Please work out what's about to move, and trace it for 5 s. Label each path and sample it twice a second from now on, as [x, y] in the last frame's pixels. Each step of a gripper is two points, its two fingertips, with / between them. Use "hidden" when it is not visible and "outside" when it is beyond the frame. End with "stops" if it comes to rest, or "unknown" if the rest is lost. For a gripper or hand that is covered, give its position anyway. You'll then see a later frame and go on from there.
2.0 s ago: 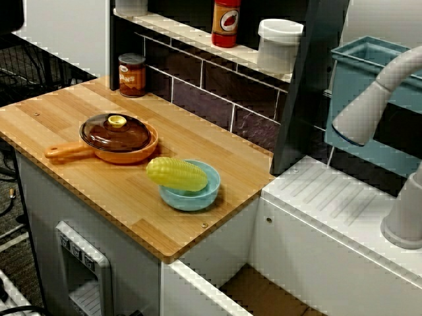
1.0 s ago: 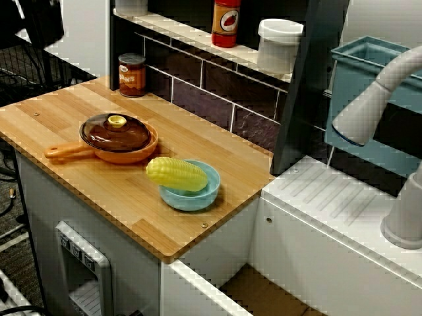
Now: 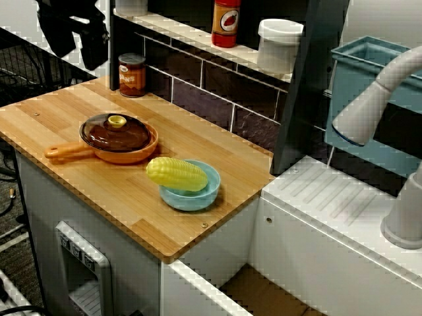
black robot gripper: [61, 56]/[91, 69] [63, 61]/[93, 74] [65, 66]/[94, 80] [64, 76]/[92, 89] [61, 88]/[88, 101] [80, 96]/[109, 112] [89, 106]/[119, 124] [92, 110]/[122, 128] [102, 117]/[133, 134] [101, 117]/[130, 134] [99, 117]/[127, 134]

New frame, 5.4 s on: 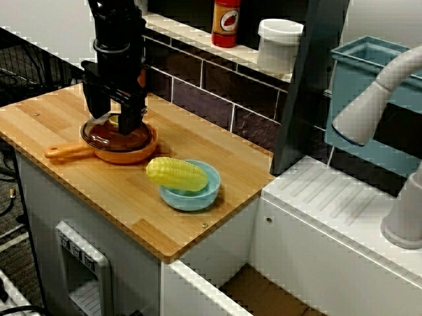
tinted lid with yellow knob: [116, 132] [116, 132] [116, 132] [116, 132] [116, 132] [116, 132] [113, 128] [110, 123] [107, 118] [94, 101] [88, 88]
black robot gripper: [98, 118]/[125, 134] [100, 117]/[127, 133] [101, 117]/[128, 133] [100, 118]/[128, 133] [101, 118]/[129, 134] [101, 119]/[129, 135] [99, 117]/[124, 130] [97, 114]/[117, 124] [95, 111]/[109, 118] [82, 95]/[96, 101] [76, 82]/[90, 88]

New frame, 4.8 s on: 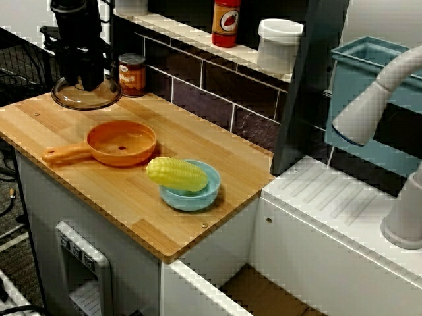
tinted lid with yellow knob: [87, 91] [83, 88] [80, 89] [83, 97] [85, 107] [88, 115] [93, 115] stops
black robot gripper: [74, 85]/[88, 90] [72, 83]/[86, 87] [68, 85]/[83, 89] [69, 90]/[86, 95] [69, 97]/[87, 103] [68, 102]/[90, 110] [64, 101]/[94, 113] [71, 101]/[102, 113] [87, 102]/[116, 115] [97, 103]/[127, 117] [111, 104]/[140, 119]

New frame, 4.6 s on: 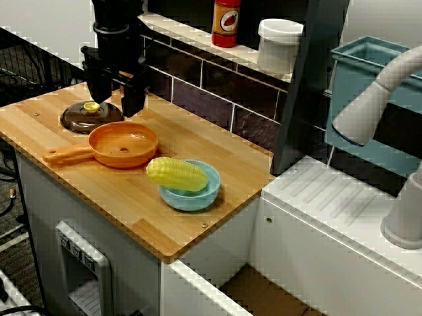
black robot gripper: [99, 103]/[129, 117] [113, 104]/[143, 120] [128, 105]/[157, 123] [135, 111]/[165, 129] [138, 119]/[167, 137] [140, 128]/[170, 147] [142, 142]/[172, 162] [143, 153]/[173, 175] [141, 157]/[171, 177] [140, 160]/[171, 179] [138, 162]/[170, 181]

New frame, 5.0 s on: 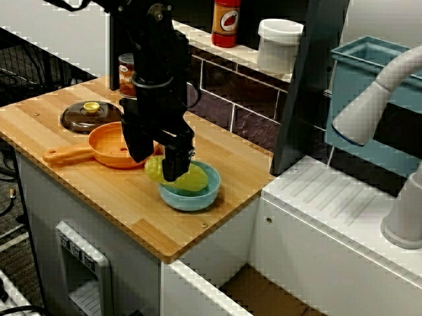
yellow toy corn cob: [175, 174] [175, 173] [175, 172] [169, 167] [156, 143] [142, 120] [129, 103] [124, 104] [120, 114] [112, 127] [106, 136]
black robot gripper: [138, 162]/[170, 181] [137, 170]/[168, 190] [140, 176]/[164, 192] [134, 172]/[157, 186] [121, 149]/[143, 160] [107, 127]/[129, 135] [94, 110]/[117, 118] [89, 112]/[112, 121] [85, 119]/[107, 130] [82, 122]/[106, 135] [79, 121]/[107, 137]

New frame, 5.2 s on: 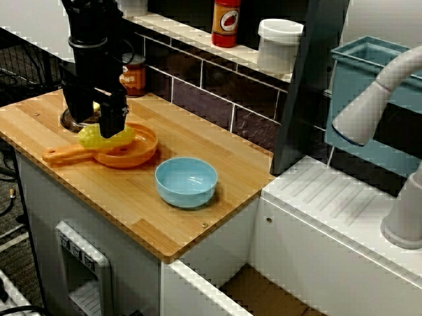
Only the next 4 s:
black robot gripper: [80, 122]/[107, 138] [93, 122]/[120, 139] [128, 125]/[158, 144] [155, 143]/[184, 164] [160, 151]/[189, 173] [155, 153]/[183, 175] [146, 151]/[174, 172] [144, 152]/[172, 172] [144, 155]/[171, 175]

